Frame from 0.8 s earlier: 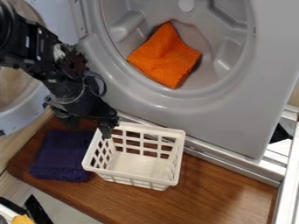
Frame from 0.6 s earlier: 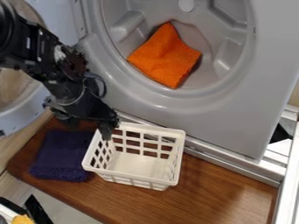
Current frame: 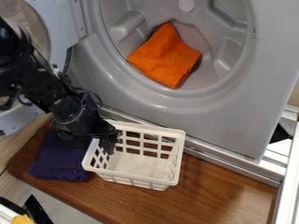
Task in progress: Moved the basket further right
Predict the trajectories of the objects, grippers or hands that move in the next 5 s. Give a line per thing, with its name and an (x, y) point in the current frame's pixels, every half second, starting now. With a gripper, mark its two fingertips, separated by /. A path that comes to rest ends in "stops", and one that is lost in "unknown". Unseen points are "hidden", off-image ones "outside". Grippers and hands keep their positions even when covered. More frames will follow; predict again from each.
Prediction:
white plastic basket: (135, 155) (137, 155) (144, 156) (150, 153) (166, 152) (199, 163) (222, 175) (223, 181) (225, 187) (226, 192) (226, 192)
black robot gripper: (78, 147)/(110, 155) (82, 151)/(110, 159) (97, 154)/(110, 159) (107, 148)/(112, 151) (121, 140)/(126, 144) (151, 150)/(157, 154) (170, 161)/(179, 166) (169, 165)/(184, 173) (167, 170)/(190, 180) (165, 170)/(193, 182) (158, 148)/(190, 166)

